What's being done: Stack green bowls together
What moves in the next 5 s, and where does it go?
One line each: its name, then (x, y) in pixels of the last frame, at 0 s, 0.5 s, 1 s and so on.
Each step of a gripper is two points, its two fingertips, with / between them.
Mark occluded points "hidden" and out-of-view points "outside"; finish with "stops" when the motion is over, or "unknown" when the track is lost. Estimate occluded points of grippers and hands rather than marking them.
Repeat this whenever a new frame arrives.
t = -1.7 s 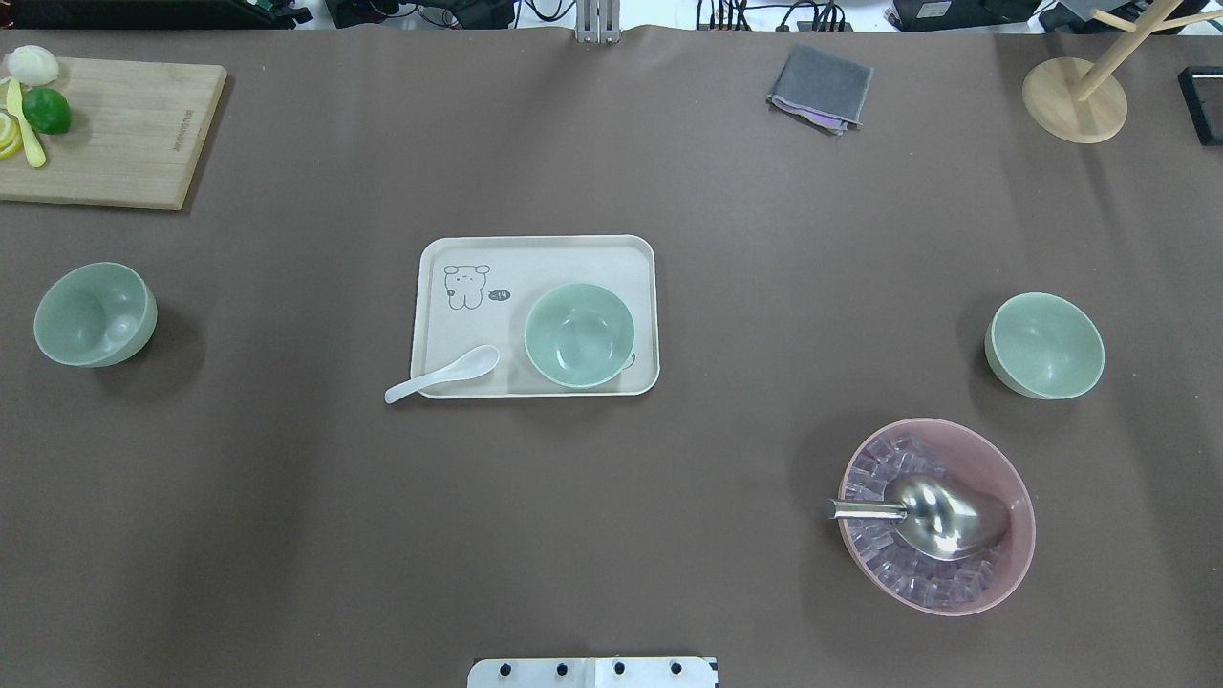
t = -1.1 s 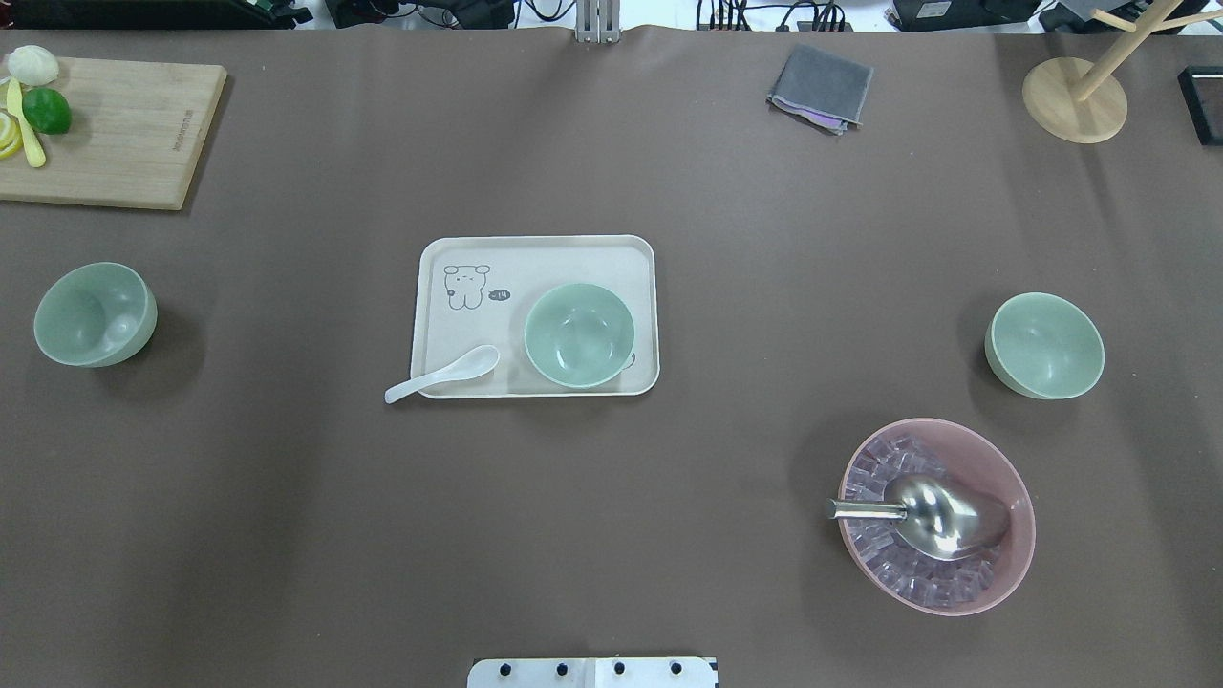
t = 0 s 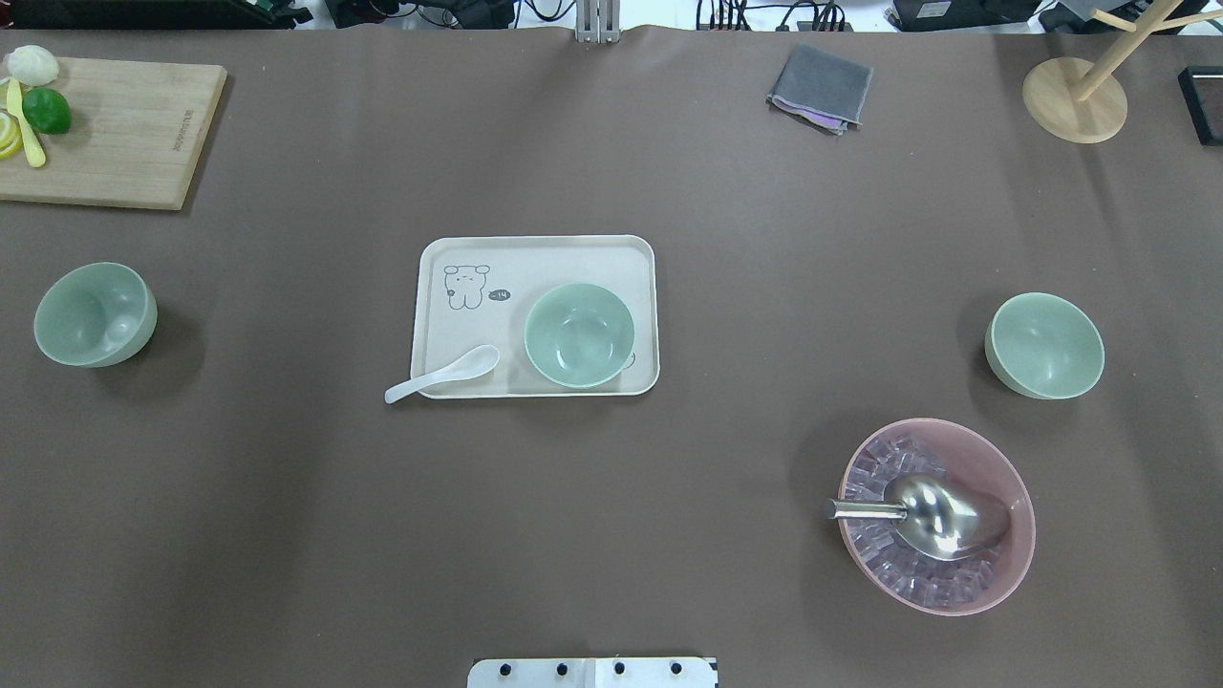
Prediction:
robot's left gripper: outside outside outside outside outside outside outside/(29, 255) (8, 272)/(54, 280) (23, 281)/(53, 287) (30, 288)/(52, 292) (41, 301)/(59, 305)
robot's right gripper: outside outside outside outside (1207, 230)/outside (1113, 245)/(1187, 246) (1101, 251)/(1175, 250) stops

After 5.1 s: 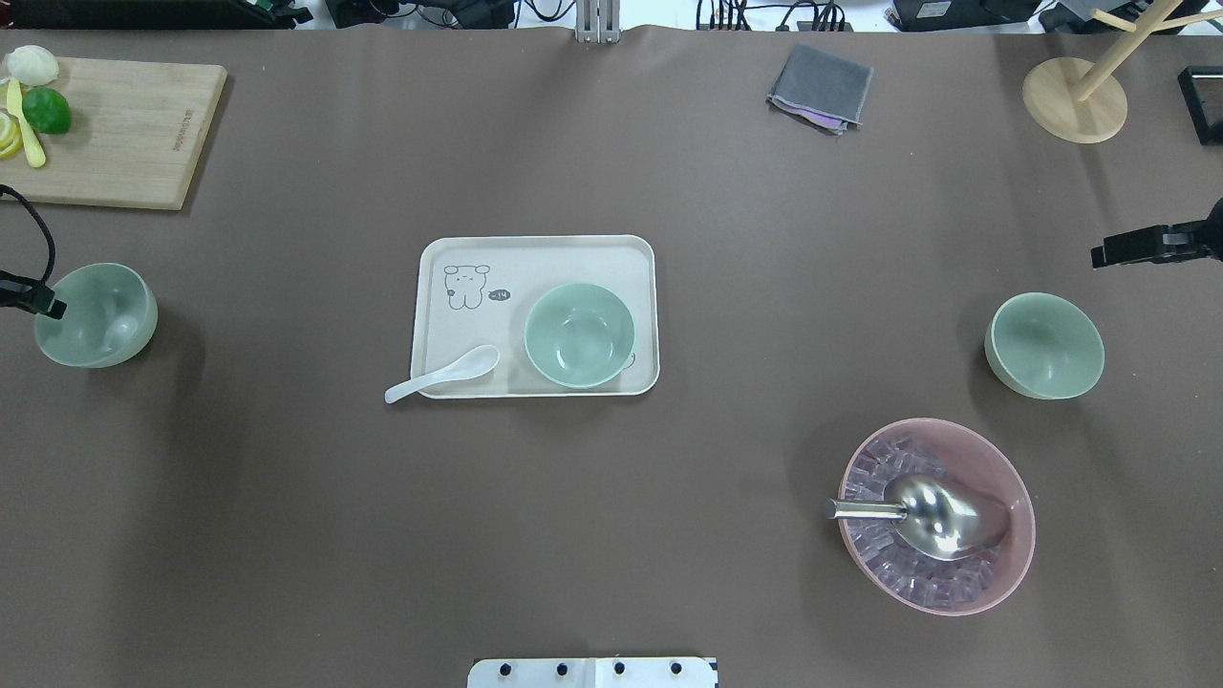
light green bowl: (96, 315) (97, 315) (102, 314) (172, 296) (242, 278) (312, 260) (438, 285) (563, 310) (590, 319) stops
robot's left gripper: (42, 306)/(60, 310) (40, 312)/(55, 315) (41, 313)/(52, 315) (50, 310)/(52, 311) (100, 279)/(102, 279) (261, 260)/(264, 260) (442, 290)/(445, 289) (527, 320)/(529, 319) (535, 331)/(538, 330) stops

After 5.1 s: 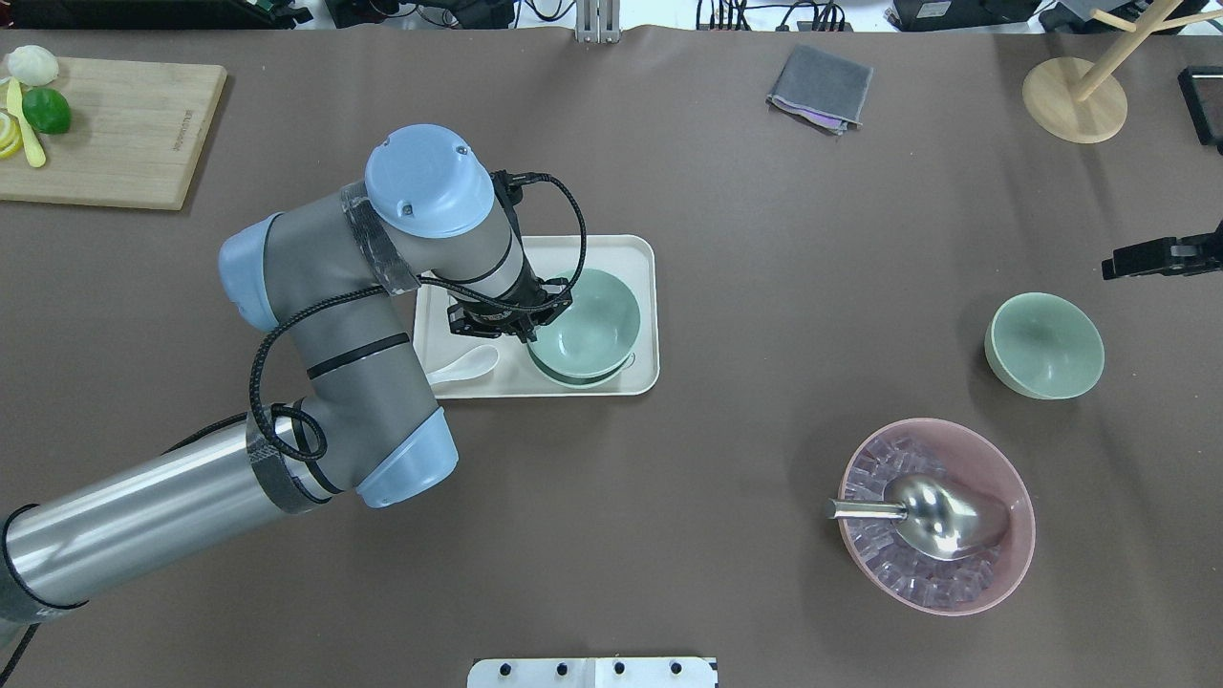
robot's left gripper: (527, 333)/(530, 332) (525, 330)/(527, 330) (523, 332)/(525, 332) (525, 339)/(528, 338) (527, 341)/(529, 341) (526, 342)/(529, 341) (527, 341)/(530, 341) (521, 343)/(542, 338) (506, 335)/(557, 323) (363, 297)/(443, 289) (66, 208)/(150, 221)
robot's right gripper: (1110, 269)/(1185, 265) (1110, 270)/(1185, 266) (1110, 269)/(1185, 265) (1110, 269)/(1185, 266) (1110, 269)/(1185, 265) (1110, 269)/(1185, 265) (1110, 270)/(1185, 266) (1109, 269)/(1184, 265) (1109, 270)/(1184, 266) (1111, 272)/(1186, 268) (1124, 293)/(1199, 291)

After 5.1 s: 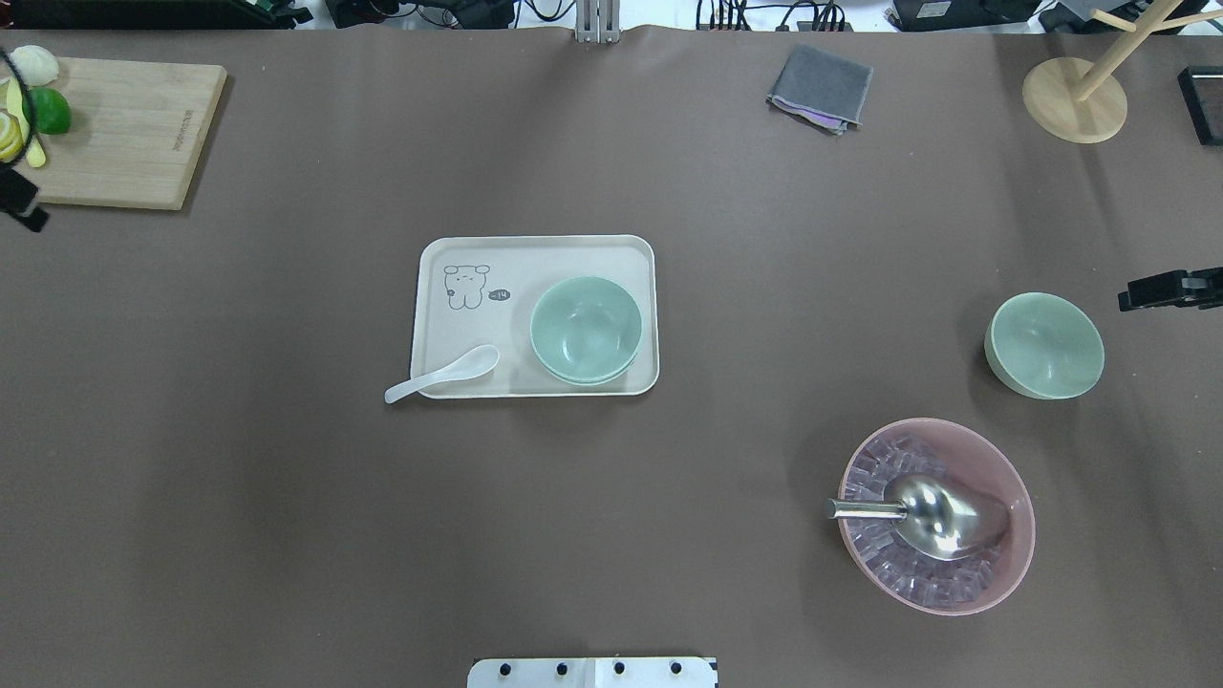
light green bowl: (1045, 346) (1045, 346) (1045, 346) (1045, 346) (1045, 346) (1045, 346) (1045, 348) (1038, 356) (941, 305) (795, 255) (649, 273)
robot's left gripper: outside/(60, 222) outside outside outside outside outside outside outside outside outside outside
robot's right gripper: (1125, 301)/(1198, 299) (1076, 317)/(1146, 313) (1068, 338)/(1132, 333) (1094, 355)/(1128, 353) (1086, 356)/(1109, 355) (1085, 357)/(1106, 356) (1088, 357)/(1102, 356) (1089, 354)/(1093, 354) (999, 296)/(1002, 296) (839, 249)/(842, 249) (708, 274)/(712, 274)

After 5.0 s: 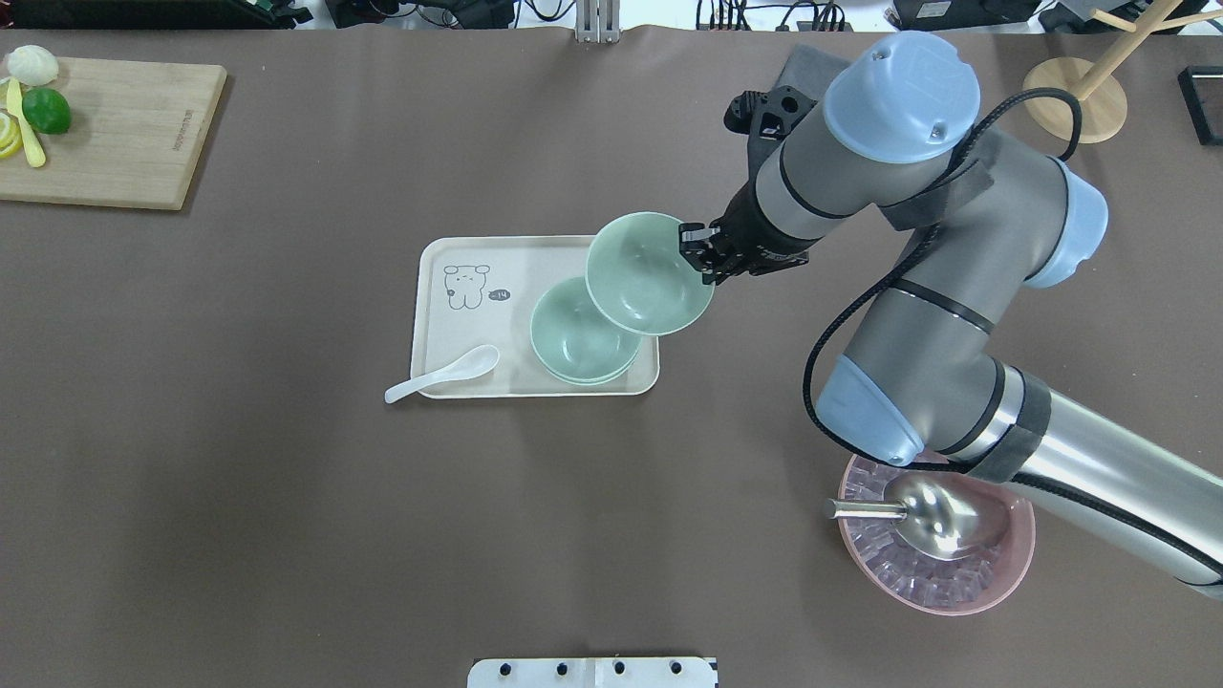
light green bowl: (650, 273) (589, 290) (572, 306) (576, 315) (580, 323) stops
robot's right gripper: (709, 274)/(713, 274) (650, 292)/(654, 293) (632, 308)/(636, 309) (637, 321)/(641, 321) stops

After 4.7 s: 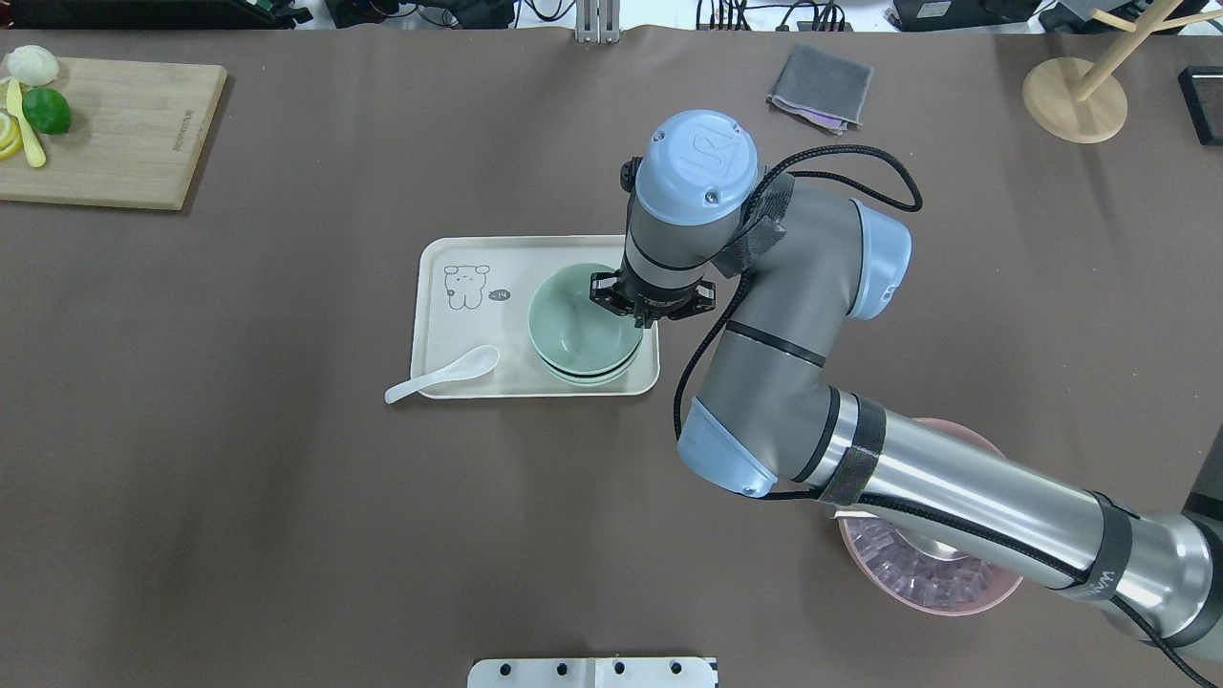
robot's right gripper: (642, 318)/(646, 318) (640, 323)/(644, 323) (629, 322)/(652, 323) (585, 300)/(658, 304) (635, 244)/(713, 249) (858, 212)/(939, 199) (1102, 262)/(1184, 244) outside outside outside outside

